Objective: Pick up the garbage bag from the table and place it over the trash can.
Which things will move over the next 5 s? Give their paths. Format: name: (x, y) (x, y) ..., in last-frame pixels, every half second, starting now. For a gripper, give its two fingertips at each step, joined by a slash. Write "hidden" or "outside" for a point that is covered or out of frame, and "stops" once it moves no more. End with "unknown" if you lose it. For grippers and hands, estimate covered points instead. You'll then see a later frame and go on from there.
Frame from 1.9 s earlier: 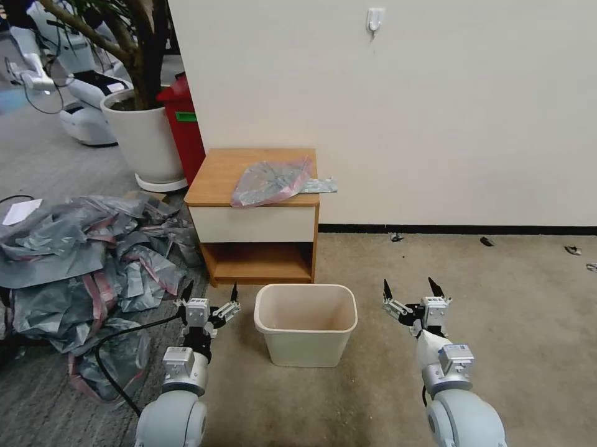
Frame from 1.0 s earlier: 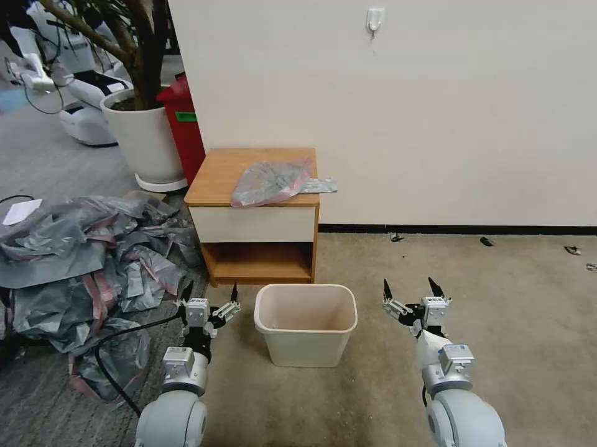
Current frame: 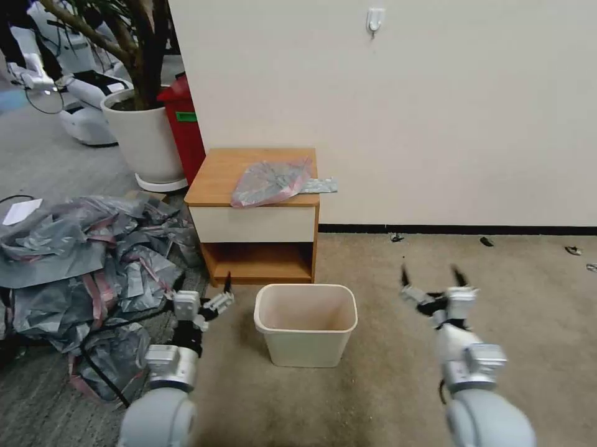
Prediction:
gray garbage bag with pink trim: (276, 183) (276, 183) (276, 183) (276, 183) (276, 183) (277, 183) (278, 183) (277, 191) (265, 226) (260, 292) (264, 303)
robot's left gripper: (188, 276)/(231, 277) (180, 265)/(227, 266) (144, 275)/(195, 271) (133, 288)/(186, 281) (137, 297)/(189, 288) (141, 304)/(192, 294) (141, 307)/(192, 298) (136, 304)/(187, 294) (98, 304)/(152, 287) (93, 303)/(147, 285) (116, 299)/(168, 284)
robot's right gripper: (444, 270)/(398, 271) (433, 257)/(389, 257) (360, 228)/(336, 216) (338, 209)/(321, 190) (332, 197)/(316, 178) (326, 188)/(316, 175) (323, 185)/(321, 183) (322, 188)/(322, 188) (316, 220)/(316, 220) (308, 297)/(307, 297) (317, 299)/(314, 298)

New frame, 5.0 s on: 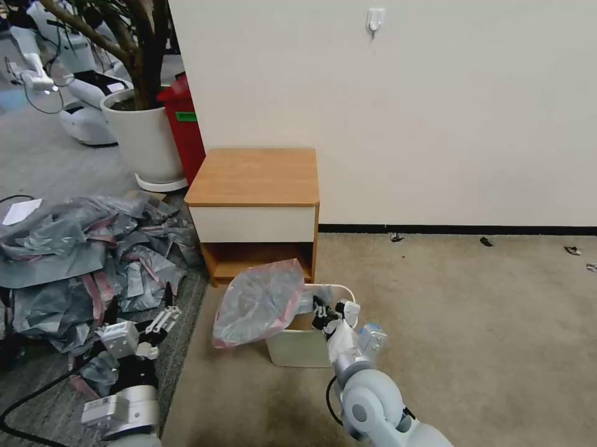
gray garbage bag with pink trim: (264, 303) (273, 304) (271, 299) (270, 297) (271, 297) (273, 297) (274, 298) (284, 296) (288, 297) (280, 303) (273, 305)
robot's left gripper: (116, 299)/(168, 284) (145, 279)/(200, 280) (151, 256)/(208, 260) (214, 259)/(253, 262) (241, 268)/(274, 269) (239, 289)/(272, 290) (242, 297)/(273, 299) (241, 302)/(271, 305) (258, 306)/(277, 308) (260, 315)/(262, 315) (248, 286)/(250, 286)
robot's right gripper: (317, 299)/(314, 298) (340, 304)/(318, 298) (349, 304)/(314, 297) (361, 291)/(324, 283) (387, 295)/(350, 282) (402, 297)/(366, 282) (414, 299)/(377, 283) (414, 301)/(378, 284) (424, 301)/(387, 283) (421, 300)/(385, 283) (338, 283)/(298, 295)

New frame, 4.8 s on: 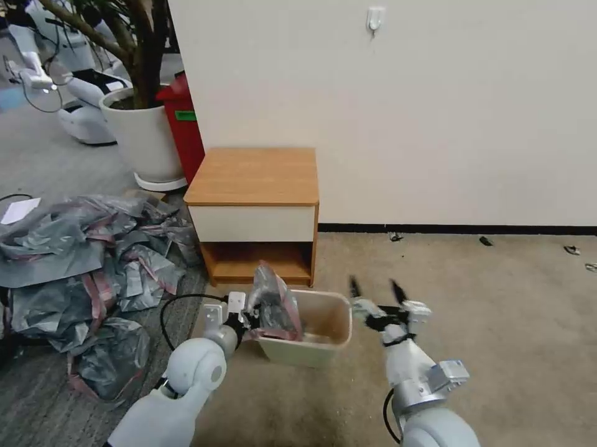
gray garbage bag with pink trim: (275, 305) (269, 303) (263, 301) (258, 299) (258, 297) (258, 296) (266, 294) (279, 280) (279, 280) (272, 280) (265, 281)
cream plastic trash can: (299, 326) (295, 322) (291, 317) (288, 313) (286, 312) (285, 312) (285, 314) (284, 305) (280, 298) (275, 287) (264, 285)
robot's left gripper: (257, 304)/(259, 304) (247, 290)/(249, 290) (240, 296)/(241, 296) (237, 295)/(239, 295) (237, 294)/(239, 294) (234, 295)/(235, 295) (239, 299)/(240, 299) (234, 283)/(236, 283) (230, 274)/(232, 274) (227, 272)/(229, 271) (215, 280)/(217, 279)
robot's right gripper: (391, 281)/(352, 277) (299, 297)/(261, 307) (300, 300)/(266, 305) (292, 302)/(274, 305) (283, 304)/(282, 304) (276, 297)/(276, 297) (293, 264)/(292, 264) (337, 259)/(337, 259) (342, 271)/(342, 271) (355, 271)/(345, 275) (381, 244)/(352, 248)

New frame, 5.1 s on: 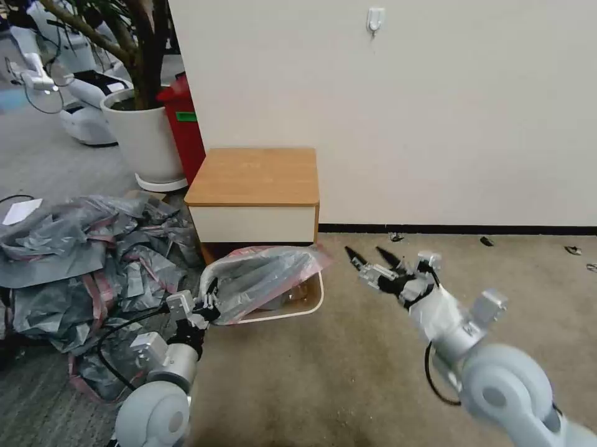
gray garbage bag with pink trim: (263, 281) (263, 281) (265, 283) (269, 285) (271, 288) (274, 292) (279, 294) (282, 295) (283, 294) (281, 291) (275, 290)
cream plastic trash can: (262, 285) (263, 284) (266, 286) (269, 290) (272, 293) (276, 297) (280, 301) (282, 304) (280, 301) (275, 294) (270, 289)
robot's left gripper: (215, 280)/(216, 280) (216, 281)/(217, 280) (218, 279)/(220, 279) (225, 291)/(227, 290) (226, 289)/(227, 288) (227, 289)/(229, 288) (236, 295)/(237, 294) (236, 296)/(237, 295) (234, 295)/(235, 295) (230, 293)/(231, 292) (225, 290)/(227, 289)
robot's right gripper: (378, 248)/(349, 248) (333, 278)/(301, 278) (348, 250)/(307, 276) (339, 245)/(307, 285) (326, 257)/(312, 300) (320, 261)/(314, 302) (314, 258)/(309, 299) (309, 264)/(305, 287) (306, 279)/(306, 280) (303, 287)/(303, 287) (301, 296)/(301, 296)

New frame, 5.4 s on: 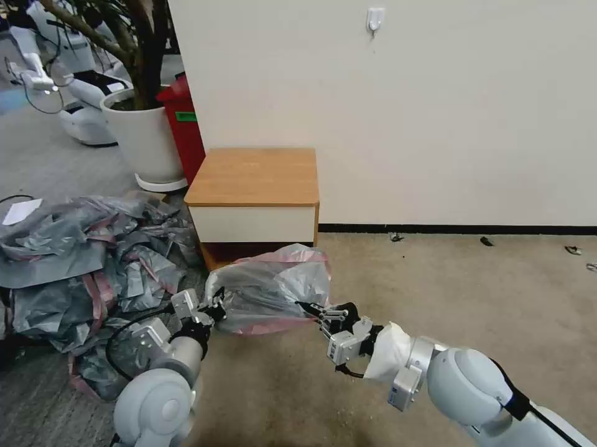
gray garbage bag with pink trim: (269, 291) (274, 293) (271, 293) (268, 293) (268, 293) (270, 294) (271, 296) (273, 298) (276, 298) (286, 294) (289, 290)
cream plastic trash can: (265, 287) (270, 288) (267, 288) (264, 288) (265, 288) (266, 288) (267, 291) (269, 294) (271, 294) (281, 294) (283, 289)
robot's left gripper: (221, 290)/(223, 289) (228, 293)/(229, 292) (229, 294)/(231, 293) (219, 297)/(220, 296) (221, 295)/(223, 294) (222, 293)/(224, 292) (225, 296)/(226, 295) (226, 298)/(228, 297) (226, 299)/(228, 298) (234, 298)/(236, 297) (238, 287)/(240, 286)
robot's right gripper: (297, 305)/(297, 305) (304, 311)/(304, 312) (310, 310)/(310, 312) (313, 318)/(314, 349) (361, 247)/(326, 284) (339, 274)/(313, 278) (328, 272)/(305, 276) (320, 268)/(310, 271) (317, 269)/(317, 269) (338, 260)/(337, 260) (343, 271)/(343, 271)

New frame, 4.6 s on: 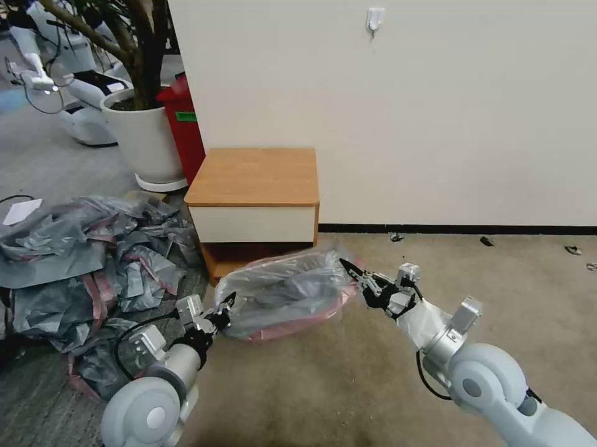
gray garbage bag with pink trim: (287, 293) (289, 289) (295, 288) (302, 290) (306, 289) (306, 286) (307, 284) (303, 284) (299, 283) (299, 288) (300, 292)
cream plastic trash can: (280, 292) (283, 288) (291, 288) (300, 291) (305, 289) (306, 285) (307, 283) (298, 283) (290, 282) (287, 286) (288, 290)
robot's left gripper: (233, 295)/(235, 295) (238, 285)/(239, 284) (252, 296)/(254, 295) (257, 296)/(260, 294) (260, 293)/(263, 291) (263, 294)/(265, 292) (263, 289)/(264, 288) (257, 284)/(258, 282) (246, 284)/(247, 283) (235, 285)/(237, 284) (235, 286)/(236, 285)
robot's right gripper: (342, 261)/(342, 261) (342, 275)/(342, 275) (352, 267)/(351, 267) (356, 266)/(355, 266) (358, 263)/(358, 263) (359, 260)/(359, 261) (363, 269)/(363, 269) (371, 275)/(371, 276) (374, 265)/(369, 275) (387, 268)/(371, 300) (401, 273)/(372, 296)

